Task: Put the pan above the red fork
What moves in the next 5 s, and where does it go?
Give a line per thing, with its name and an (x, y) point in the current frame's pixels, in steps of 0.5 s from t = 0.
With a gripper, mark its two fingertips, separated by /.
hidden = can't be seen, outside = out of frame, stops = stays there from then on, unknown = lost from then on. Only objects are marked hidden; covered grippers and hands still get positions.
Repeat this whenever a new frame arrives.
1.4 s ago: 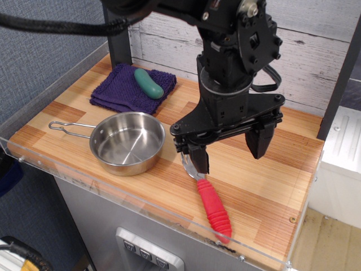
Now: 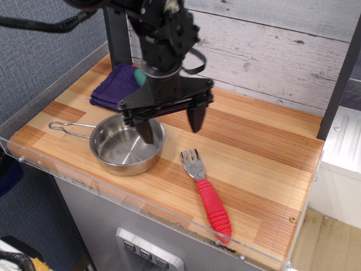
steel pan: (126, 143) (126, 143) (126, 143) (124, 147) (121, 152) (155, 124) (208, 101) (247, 99) (245, 119) (242, 131) (241, 135)
black gripper: (149, 142)/(196, 132) (150, 146)/(187, 139) (152, 149)/(178, 146) (154, 151)/(171, 149) (156, 152)/(165, 149) (190, 121)/(198, 120) (243, 101)/(251, 99) (280, 104)/(289, 102) (277, 126)/(286, 124) (272, 135)/(288, 133) (267, 135)/(294, 132)

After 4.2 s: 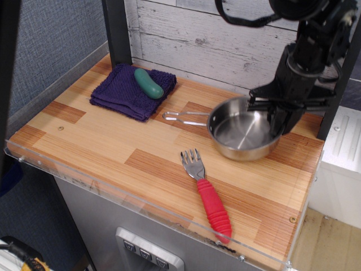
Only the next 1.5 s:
steel pan: (243, 128) (242, 133) (241, 137) (240, 142)
black gripper: (275, 135)/(284, 134) (270, 135)/(290, 132) (264, 135)/(296, 131) (259, 134)/(302, 130)

